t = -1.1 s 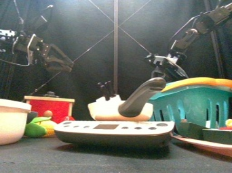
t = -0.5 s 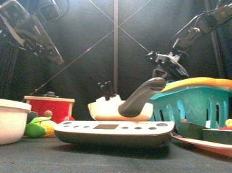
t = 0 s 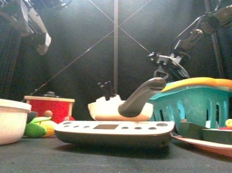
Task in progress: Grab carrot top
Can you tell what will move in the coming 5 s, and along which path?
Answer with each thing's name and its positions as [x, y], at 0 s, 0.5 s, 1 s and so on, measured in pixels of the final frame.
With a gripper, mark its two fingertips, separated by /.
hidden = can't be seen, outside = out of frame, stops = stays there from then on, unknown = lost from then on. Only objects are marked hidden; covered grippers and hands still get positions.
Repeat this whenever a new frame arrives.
white bowl: [13, 121] [13, 121] [13, 121] [13, 121] [12, 121] [9, 121] stops
left gripper: [41, 54]/[44, 54] [16, 66]/[19, 67] [8, 90]/[13, 90] [4, 99]/[7, 100] [0, 109]/[3, 110] [1, 114]/[6, 115] [1, 109]/[6, 110] [0, 110]/[3, 111] [0, 112]/[2, 113] [0, 114]/[2, 115] [0, 115]/[2, 117]
right gripper: [155, 95]/[171, 102] [156, 97]/[172, 104] [156, 98]/[171, 104] [156, 100]/[170, 107] [156, 103]/[169, 109] [157, 104]/[169, 111] [158, 107]/[169, 113] [159, 108]/[169, 114] [159, 110]/[169, 115] [160, 111]/[169, 116] [160, 112]/[170, 117]

